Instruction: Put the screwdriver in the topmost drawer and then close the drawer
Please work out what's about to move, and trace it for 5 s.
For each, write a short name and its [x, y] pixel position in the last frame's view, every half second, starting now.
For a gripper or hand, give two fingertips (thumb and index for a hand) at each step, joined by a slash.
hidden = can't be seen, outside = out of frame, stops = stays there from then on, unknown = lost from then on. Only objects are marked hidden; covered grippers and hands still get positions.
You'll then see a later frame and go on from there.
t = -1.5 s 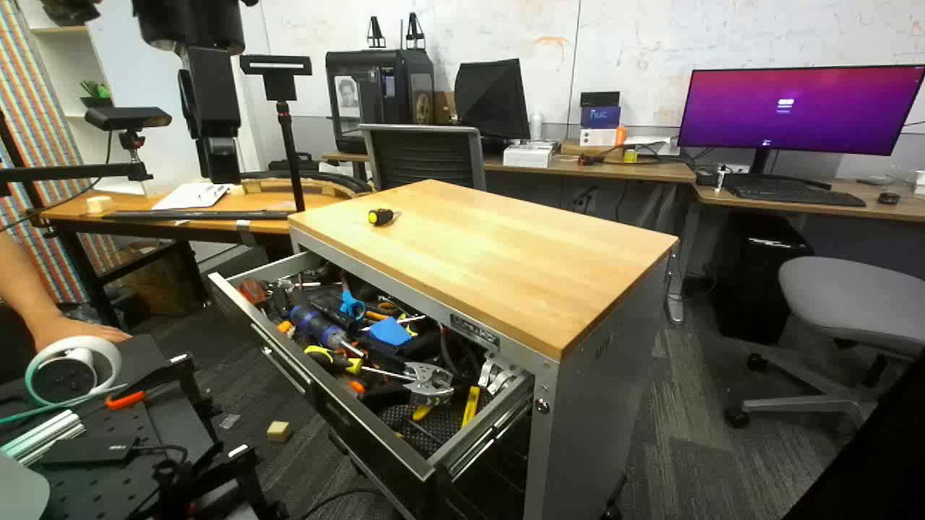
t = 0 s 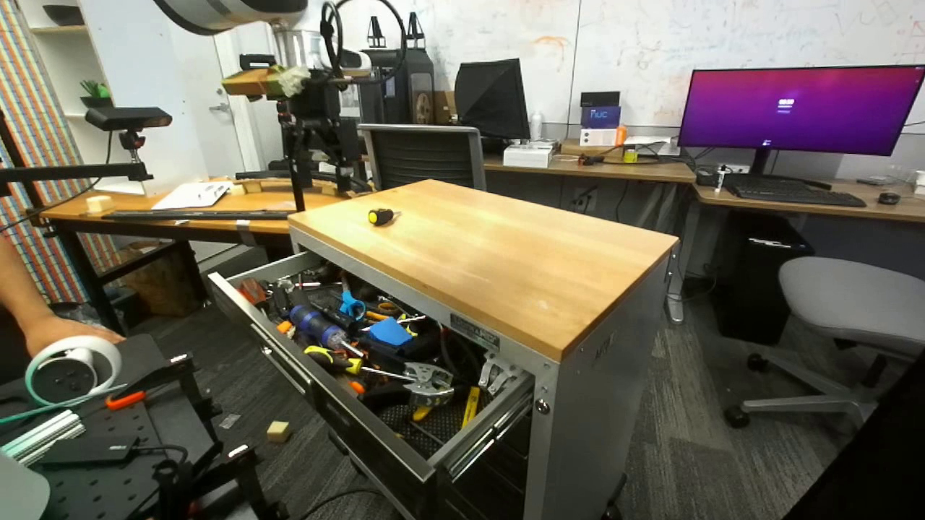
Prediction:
black and yellow stubby screwdriver: [382, 217] [382, 217] [382, 217] [380, 217] [369, 226] [344, 245] [319, 264] [306, 277] [304, 283] stops
gripper: [345, 192]/[309, 189] [384, 219]/[352, 213] [401, 219]/[377, 216] [392, 218]/[385, 217] [386, 229]/[379, 228] [359, 244]/[351, 243] [334, 257]/[326, 257] [323, 278]/[314, 278] [340, 268]/[315, 271] [316, 291]/[286, 287] [289, 324]/[270, 309]

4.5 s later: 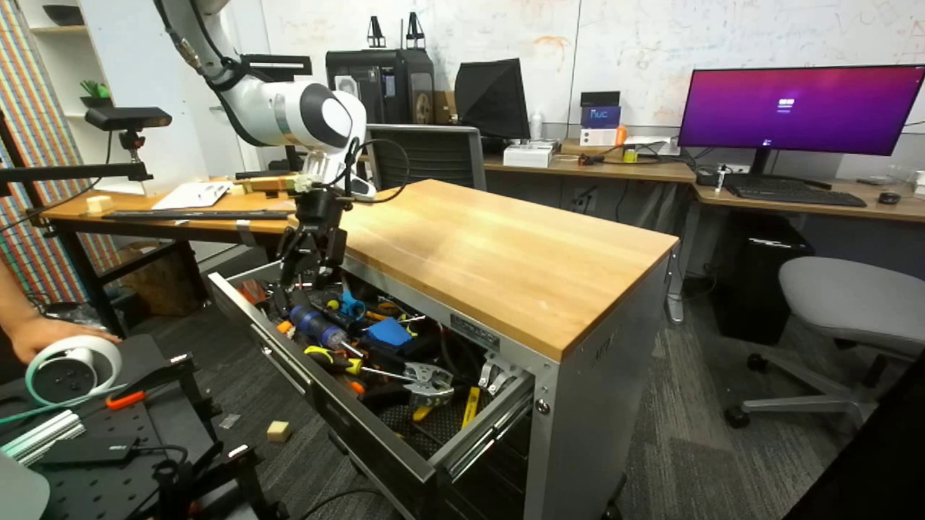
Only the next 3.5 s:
black metal tool drawer: [367, 355] [367, 355] [367, 355] [368, 355] [383, 347] [408, 330] [424, 319] [429, 316]
human hand: [118, 339]/[78, 368] [118, 339]/[78, 368] [118, 339]/[77, 368] [115, 339]/[75, 368] [111, 338]/[71, 367] [97, 335]/[70, 357] [87, 334]/[69, 349] [84, 334]/[67, 347]
gripper: [319, 290]/[288, 286] [292, 321]/[272, 307] [249, 356]/[241, 340] [259, 361]/[257, 359] [291, 357]/[291, 357] [341, 333]/[341, 333] [374, 316]/[374, 316] [376, 307]/[376, 307]

